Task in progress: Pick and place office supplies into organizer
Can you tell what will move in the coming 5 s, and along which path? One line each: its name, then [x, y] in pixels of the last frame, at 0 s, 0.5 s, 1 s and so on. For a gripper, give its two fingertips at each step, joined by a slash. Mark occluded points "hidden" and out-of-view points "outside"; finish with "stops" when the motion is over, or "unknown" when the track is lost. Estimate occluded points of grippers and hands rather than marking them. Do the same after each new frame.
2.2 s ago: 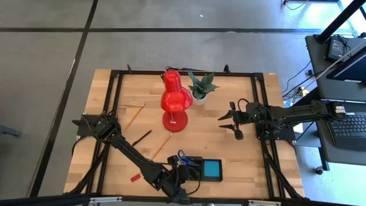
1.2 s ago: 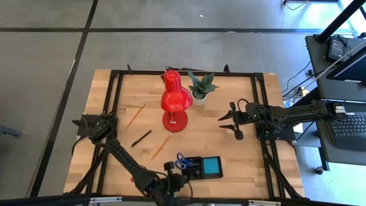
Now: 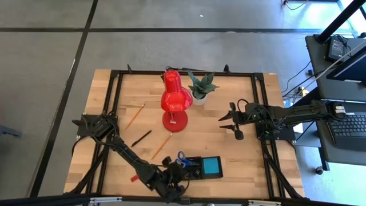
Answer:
black desk organizer: [201, 168] [201, 168] [201, 168] [201, 168] [201, 168] [195, 172] [187, 177] stops
blue-handled scissors: [184, 161] [185, 160] [184, 160] [184, 161] [184, 161] [179, 160] [173, 159] stops
robot's left gripper: [186, 173]/[186, 174] [187, 173]/[187, 173] [184, 174]/[186, 177] [176, 183]/[176, 186] [178, 176]/[179, 180] [165, 176]/[167, 181] [167, 178]/[170, 183] [161, 189]/[164, 194] [132, 190]/[137, 195] [134, 174]/[138, 179] [130, 172]/[134, 177]

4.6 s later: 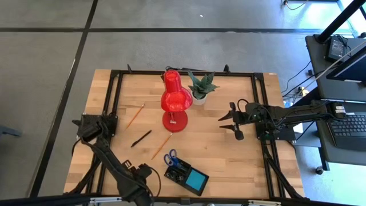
robot's left gripper: [134, 174]/[138, 179] [128, 171]/[132, 175] [122, 157]/[126, 160] [139, 174]/[142, 177] [140, 172]/[143, 175] [141, 171]/[143, 175] [140, 170]/[144, 175] [140, 170]/[145, 176] [138, 170]/[144, 176] [138, 173]/[144, 179] [135, 175]/[140, 181]

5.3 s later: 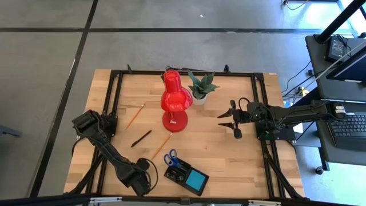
red eraser: hidden hidden hidden hidden hidden [146, 179] [149, 179] [154, 180] hidden hidden hidden
robot's left gripper: [134, 175]/[140, 181] [136, 174]/[141, 181] [136, 174]/[141, 180] [137, 175]/[140, 179] [138, 175]/[140, 178] [140, 176]/[141, 177] [150, 172]/[150, 172] [156, 177]/[156, 177] [161, 175]/[164, 178] [170, 185]/[173, 187] [157, 189]/[161, 191]

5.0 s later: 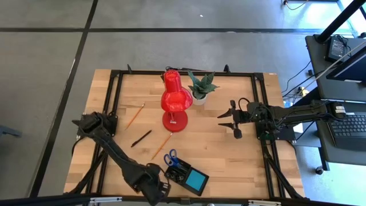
robot's left gripper: [155, 189]/[160, 190] [152, 187]/[156, 189] [150, 186]/[158, 188] [150, 185]/[157, 187] [152, 182]/[159, 184] [156, 182]/[158, 183] [150, 186]/[151, 187] [165, 174]/[165, 175] [169, 173]/[169, 174] [173, 172]/[173, 172] [173, 171]/[174, 172]

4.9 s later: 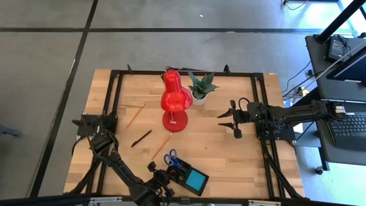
robot's left gripper: [173, 171]/[174, 172] [172, 171]/[174, 175] [161, 166]/[164, 170] [151, 148]/[154, 151] [152, 147]/[154, 149] [150, 147]/[152, 149] [134, 132]/[136, 133] [126, 125]/[128, 127] [127, 125]/[128, 127] [129, 132]/[131, 133] [137, 133]/[139, 134]
robot's right gripper: [218, 124]/[217, 118] [218, 124]/[217, 118] [218, 124]/[217, 118] [218, 124]/[217, 117] [217, 120]/[217, 114] [217, 119]/[217, 114] [215, 114]/[216, 109] [212, 113]/[214, 107] stops

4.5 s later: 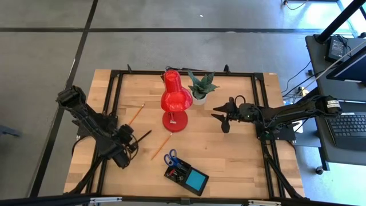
robot's left gripper: [129, 132]/[131, 133] [137, 133]/[139, 134] [140, 122]/[142, 124] [140, 125]/[141, 127] [135, 133]/[137, 137] [134, 137]/[138, 142] [133, 139]/[137, 144] [133, 142]/[137, 148] [134, 145]/[137, 149] stops
robot's right gripper: [211, 114]/[213, 109] [211, 115]/[213, 109] [211, 114]/[212, 108] [210, 115]/[212, 110] [210, 121]/[211, 117] stops

